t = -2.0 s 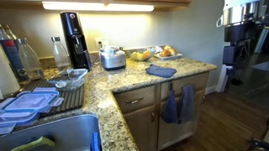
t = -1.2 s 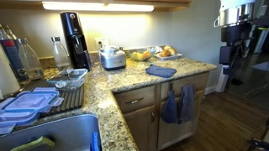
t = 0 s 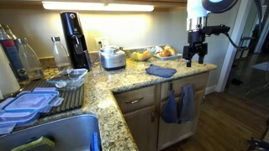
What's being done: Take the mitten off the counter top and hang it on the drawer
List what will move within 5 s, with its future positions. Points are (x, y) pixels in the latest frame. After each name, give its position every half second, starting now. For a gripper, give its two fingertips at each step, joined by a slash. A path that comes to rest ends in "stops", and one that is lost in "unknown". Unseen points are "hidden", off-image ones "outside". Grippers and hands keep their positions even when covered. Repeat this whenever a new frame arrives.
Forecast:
gripper: (200, 64)/(189, 67) (199, 64)/(188, 67) (193, 62)/(183, 66) (186, 62)/(176, 65) (178, 63)/(169, 66) (177, 64)/(167, 67) (175, 65)/(166, 69) (170, 65)/(163, 69) (166, 68)/(159, 71) (164, 66)/(158, 70) (164, 66)/(159, 69)

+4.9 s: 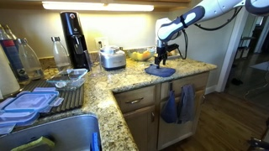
blue oven mitten: (161, 71) (161, 71) (161, 71) (160, 70) (159, 70) (160, 69) (161, 68) (163, 70) (163, 70) (167, 71) (176, 81)
gripper: (164, 65)/(159, 69) (164, 67)/(159, 70) (164, 67)/(159, 71) (163, 69)/(159, 71) (160, 70)/(159, 70) (158, 67)/(157, 67) (160, 64)/(159, 65) (162, 66)/(162, 67) (162, 67)/(162, 67) (165, 67)/(164, 67) (174, 76)/(174, 76)

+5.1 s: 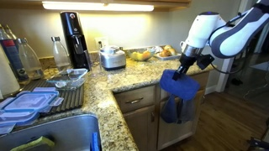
blue oven mitten: (179, 85) (183, 95) (184, 96) (186, 99) (185, 105) (183, 104) (181, 102) (180, 100) (185, 97) (188, 98) (190, 100)
gripper: (177, 80)/(177, 80) (181, 91)/(181, 91) (181, 91)/(180, 91) (183, 96)/(183, 96) (183, 102)/(183, 102) (184, 106)/(184, 107) (180, 106)/(180, 106) (177, 95)/(177, 96) (183, 94)/(183, 94) (186, 95)/(186, 95) (188, 96)/(188, 97)

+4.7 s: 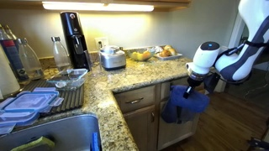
blue oven mitten: (190, 99) (190, 101) (189, 105) (186, 105) (183, 104) (181, 105) (182, 107) (183, 108) (181, 108) (173, 109) (170, 110)
gripper: (187, 95)/(187, 95) (187, 97)/(187, 98) (188, 102)/(187, 102) (184, 101)/(184, 101) (182, 99)/(182, 100) (179, 101)/(179, 101) (179, 102)/(179, 102) (182, 106)/(182, 106) (180, 106)/(180, 106) (180, 106)/(179, 108) (180, 102)/(178, 108)

